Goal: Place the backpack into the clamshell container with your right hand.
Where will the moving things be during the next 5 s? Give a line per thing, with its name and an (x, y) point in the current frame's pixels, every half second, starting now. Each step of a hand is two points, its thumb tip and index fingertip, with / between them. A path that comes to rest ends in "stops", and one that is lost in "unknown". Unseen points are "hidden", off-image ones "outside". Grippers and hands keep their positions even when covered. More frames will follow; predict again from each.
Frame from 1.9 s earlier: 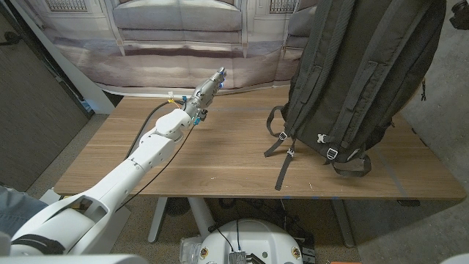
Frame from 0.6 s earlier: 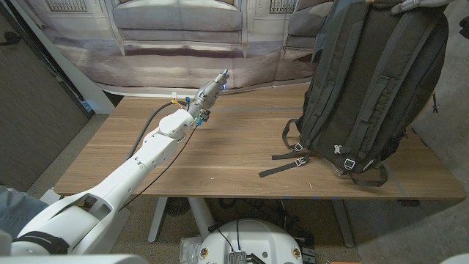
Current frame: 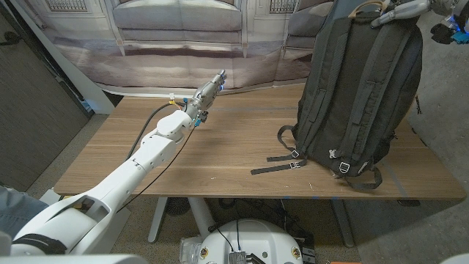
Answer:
black backpack: (358, 96) (352, 100) (351, 105) (350, 108) (345, 112) (339, 117) (336, 119) (335, 119) (336, 120) (334, 123) (331, 127)
left robot hand: (222, 73)/(226, 74) (221, 73)/(225, 75) (221, 74)/(224, 75) (220, 74)/(223, 76) (218, 74)/(221, 76) (217, 74)/(220, 77) (216, 75)/(218, 77) (214, 73)/(217, 75) (213, 72)/(216, 74) stops
right robot hand: (372, 24)/(381, 14) (368, 32)/(377, 22) (371, 38)/(379, 29) (371, 44)/(380, 35) (368, 51)/(375, 42) (360, 57)/(366, 49) (355, 60)/(362, 53) (356, 62)/(362, 55) (359, 67)/(364, 60) (357, 73)/(362, 66) (354, 79)/(359, 72)

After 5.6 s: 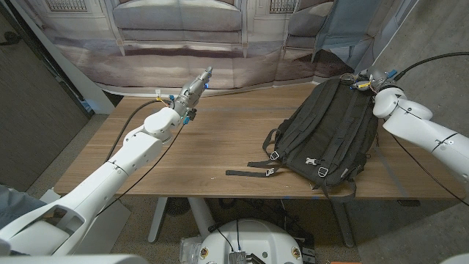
right robot hand: (350, 87)/(354, 80) (347, 90)/(351, 84) (344, 94)/(349, 87) (342, 95)/(348, 88) (342, 95)/(347, 88) (342, 95)/(347, 88) (342, 94)/(347, 88) (342, 93)/(347, 87) (342, 92)/(346, 85) (341, 91)/(346, 81) (341, 87)/(346, 79)

